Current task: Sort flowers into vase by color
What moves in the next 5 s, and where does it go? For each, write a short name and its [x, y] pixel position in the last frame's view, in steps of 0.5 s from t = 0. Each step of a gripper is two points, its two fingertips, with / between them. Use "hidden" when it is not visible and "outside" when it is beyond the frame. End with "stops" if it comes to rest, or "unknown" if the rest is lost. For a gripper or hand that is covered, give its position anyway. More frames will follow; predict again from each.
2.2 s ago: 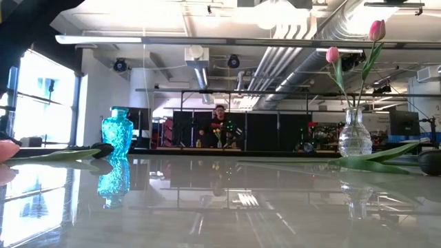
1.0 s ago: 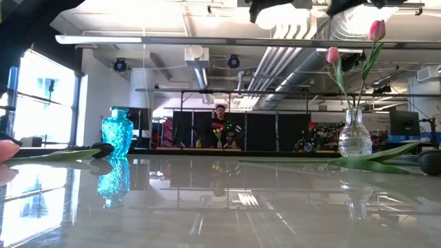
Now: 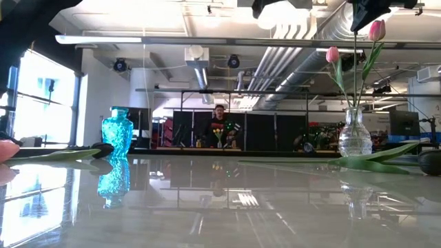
black tulip: [356, 43] [355, 50] [353, 58] [352, 67] [350, 79] [349, 91] stops
robot's left gripper: outside outside outside outside outside [296, 17]/[297, 13] [300, 51]/[301, 47] [298, 71]/[300, 68] [310, 88]/[310, 86] [314, 147]/[314, 149] [296, 167]/[298, 169]
robot's right gripper: [353, 31]/[354, 31] [351, 31]/[356, 31] [352, 36]/[357, 36] [349, 46]/[354, 45] [348, 48]/[362, 47] [352, 19]/[371, 25] outside/[343, 7] outside outside outside outside

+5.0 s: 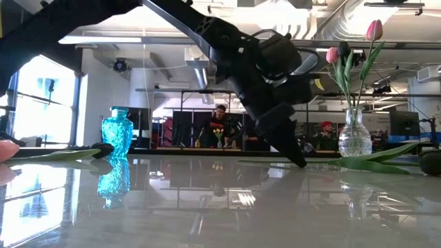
black tulip: [362, 162] [342, 160] [329, 140] [320, 71] [307, 21] hidden hidden hidden hidden [342, 40] [345, 40]
robot's left gripper: [296, 167]/[298, 169] [293, 168]/[293, 168] [297, 138]/[297, 138] [291, 77]/[291, 77] [285, 33]/[285, 33] [283, 16]/[283, 16] outside outside outside [283, 4]/outside [283, 6]/outside
robot's right gripper: outside outside outside outside outside outside outside outside [319, 7]/[320, 7] [337, 31]/[337, 31] [340, 33]/[340, 33]

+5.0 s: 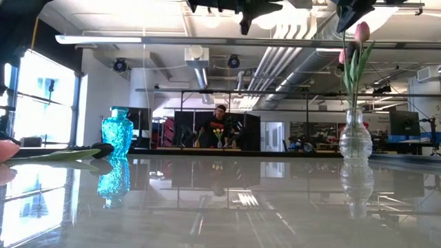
black tulip: [345, 40] [344, 38] [345, 44] [345, 50] [344, 64] [343, 78] [342, 84] stops
robot's left gripper: [283, 6]/outside [283, 6]/outside [282, 9]/[283, 1] [281, 11]/[282, 4] [280, 14]/[281, 7] [279, 16]/[281, 9] [265, 39]/[267, 33] [217, 59]/[219, 56] [156, 63]/[158, 62] [99, 98]/[102, 98] [86, 128]/[88, 128]
robot's right gripper: [340, 33]/[340, 33] [339, 29]/[339, 29] [343, 35]/[343, 35] [339, 39]/[341, 39] [342, 45]/[344, 45] [340, 51]/[353, 50] [319, 20]/[336, 24] outside/[297, 4] outside outside outside/[262, 0]

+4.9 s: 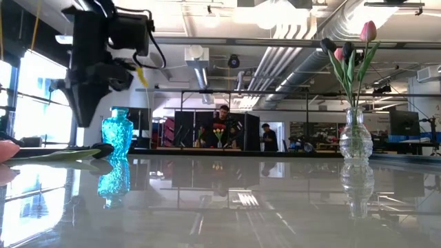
black tulip: hidden hidden hidden hidden hidden hidden hidden hidden hidden [372, 58] [270, 21]
robot's left gripper: [82, 125]/[85, 125] [90, 126]/[92, 125] [151, 99]/[151, 97] [177, 69]/[176, 66] [171, 66]/[169, 62] [155, 66]/[152, 61] [160, 70]/[158, 65] [175, 67]/[174, 63] [176, 66]/[175, 62] [175, 60]/[174, 55] [189, 13]/[187, 4]
robot's right gripper: outside [214, 27]/[225, 48] [257, 81]/[279, 94] [372, 48]/[439, 48] outside outside outside outside outside [366, 50]/[366, 50] [264, 9]/[264, 9]

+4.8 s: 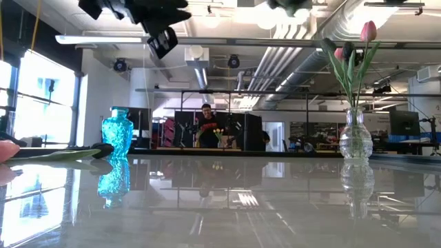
black tulip: [295, 15] [233, 31] [194, 20] [160, 12] [149, 17] [148, 17] [140, 16] [134, 12] [132, 20] [132, 36] [132, 52]
robot's left gripper: [189, 18]/[187, 11] [175, 2]/outside outside outside outside outside outside outside outside [150, 28]/[150, 28] [139, 45]/[139, 45]
robot's right gripper: [291, 13]/[291, 13] [228, 6]/[228, 6] outside outside outside outside outside outside outside outside outside

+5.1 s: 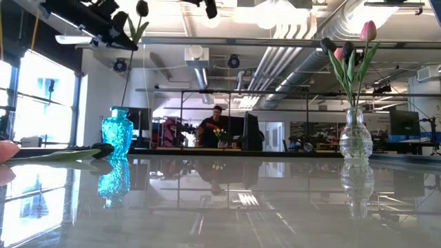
black tulip: [132, 55] [132, 74] [131, 93] stops
robot's left gripper: [139, 49]/[139, 49] [140, 72]/[140, 72] [128, 84]/[133, 82] [120, 67]/[128, 63] [116, 45]/[123, 40] [125, 33]/[129, 24] [130, 27]/[132, 17] [142, 10]/outside [145, 5]/outside [142, 7]/outside [138, 18]/[131, 3]
robot's right gripper: outside outside/[166, 9] [161, 8]/[171, 21] [160, 5]/[168, 21] [180, 42]/[192, 55] [269, 73]/[285, 80] [347, 45]/[367, 52] outside outside outside outside

